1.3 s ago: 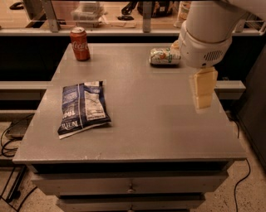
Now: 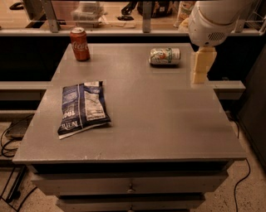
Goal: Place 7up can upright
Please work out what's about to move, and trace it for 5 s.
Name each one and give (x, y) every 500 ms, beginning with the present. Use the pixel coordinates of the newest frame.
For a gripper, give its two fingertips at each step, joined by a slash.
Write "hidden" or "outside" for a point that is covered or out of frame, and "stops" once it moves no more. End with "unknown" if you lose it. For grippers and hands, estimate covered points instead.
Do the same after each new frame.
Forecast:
silver and green 7up can: (165, 56) (165, 56) (165, 56) (165, 56) (165, 56) (165, 56) (165, 56) (165, 57) (167, 57) (169, 55) (173, 42)
robot gripper with yellow fingers: (197, 86)/(180, 30) (195, 79)/(182, 27) (193, 72)/(183, 24) (182, 71)/(174, 25) (174, 70)/(166, 28) (169, 71)/(162, 32) (168, 75)/(161, 39) (166, 76)/(161, 47) (164, 71)/(161, 51) (165, 64)/(162, 49) (168, 53)/(165, 36)

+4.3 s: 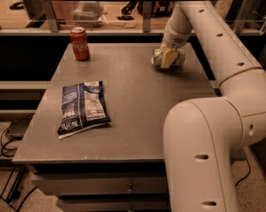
silver and green 7up can: (168, 58) (172, 47) (175, 36) (177, 31) (178, 33) (180, 35) (183, 37) (182, 39) (179, 42) (176, 45) (171, 49)
robot gripper with yellow fingers: (164, 68)/(161, 52) (167, 57)/(164, 41) (169, 47)/(166, 29) (170, 41)/(168, 23) (171, 42)/(170, 24) (172, 42)/(173, 25) (175, 41)/(175, 27) (173, 42)/(175, 30) (170, 45)/(172, 33) (167, 47)/(170, 36) (162, 50)/(165, 40)

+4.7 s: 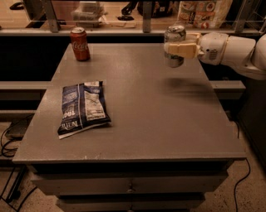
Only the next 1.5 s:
silver and green 7up can: (175, 46) (169, 50) (164, 54) (160, 57)
robot gripper with yellow fingers: (165, 48)/(169, 37) (160, 52)/(164, 41) (155, 56)/(158, 45) (151, 59)/(155, 48)

